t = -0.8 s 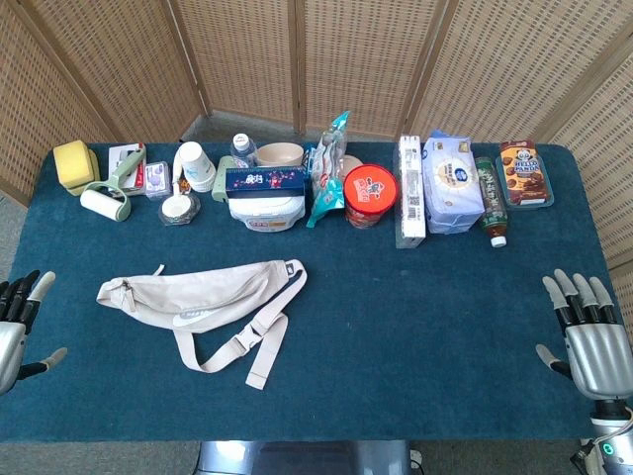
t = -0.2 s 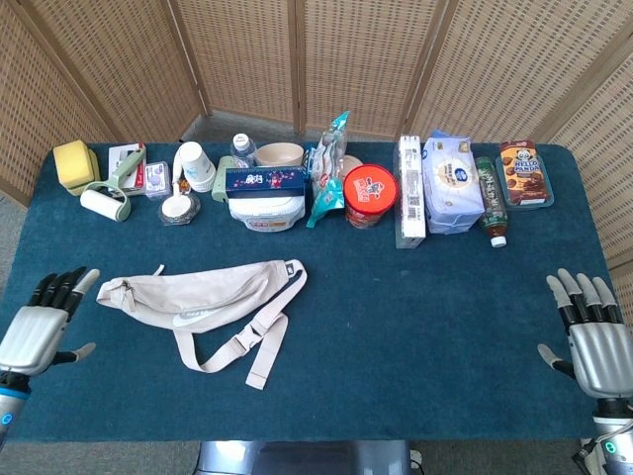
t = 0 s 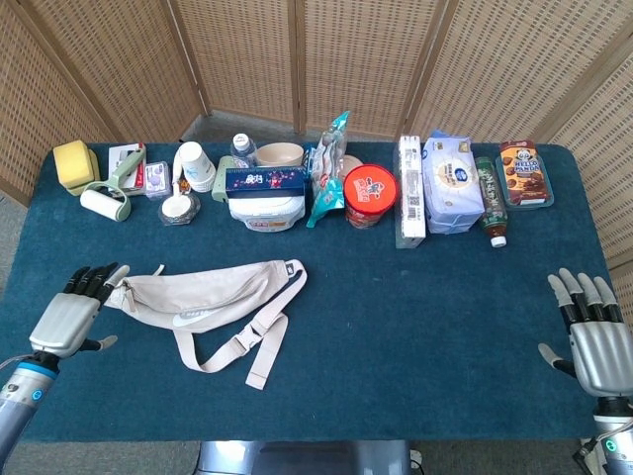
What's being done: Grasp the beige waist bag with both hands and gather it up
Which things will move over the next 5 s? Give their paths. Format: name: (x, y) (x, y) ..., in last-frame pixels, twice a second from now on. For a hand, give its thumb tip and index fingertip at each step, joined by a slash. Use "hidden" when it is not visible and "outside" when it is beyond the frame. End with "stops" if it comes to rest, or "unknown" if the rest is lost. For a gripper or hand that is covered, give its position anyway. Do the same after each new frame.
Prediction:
beige waist bag: (211, 304) (211, 304) (211, 304) (210, 302) (221, 301) (252, 307) (295, 321) (332, 328) (347, 331) (349, 332) (355, 327)
left robot hand: (116, 338)/(128, 267) (137, 329)/(156, 261) (150, 328)/(172, 264) (152, 321)/(164, 281) (165, 317)/(176, 286) (207, 317)/(221, 286) (262, 328)/(281, 296) (307, 339)/(324, 305) (326, 344)/(343, 308) (328, 345)/(344, 309) (316, 351)/(357, 277)
right robot hand: (540, 344)/(551, 276) (542, 343)/(554, 275) (541, 343)/(554, 274) (539, 345)/(552, 276) (513, 352)/(514, 284) (469, 354)/(457, 285) (437, 355)/(420, 286) (412, 366)/(391, 297) (401, 372)/(378, 297) (405, 362)/(392, 318) (412, 355)/(403, 311)

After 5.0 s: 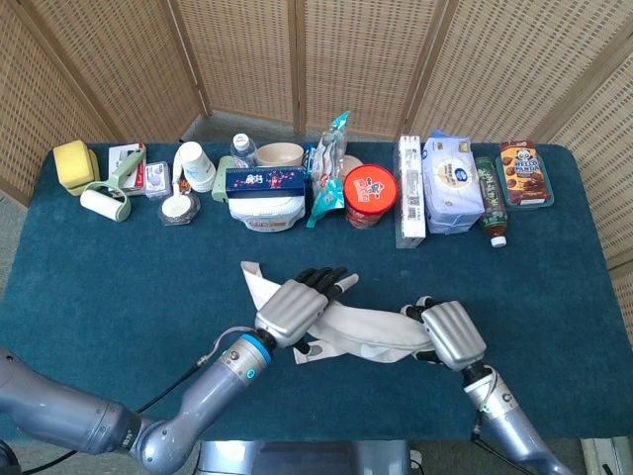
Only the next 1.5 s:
beige waist bag: (355, 327) (363, 323) (369, 319) (372, 317)
left robot hand: (316, 351)/(357, 277) (247, 312)/(279, 234) (130, 318)/(140, 240) (59, 322)/(56, 243)
right robot hand: (412, 355)/(403, 311) (428, 349)/(418, 305) (433, 346)/(424, 301) (436, 344)/(427, 299)

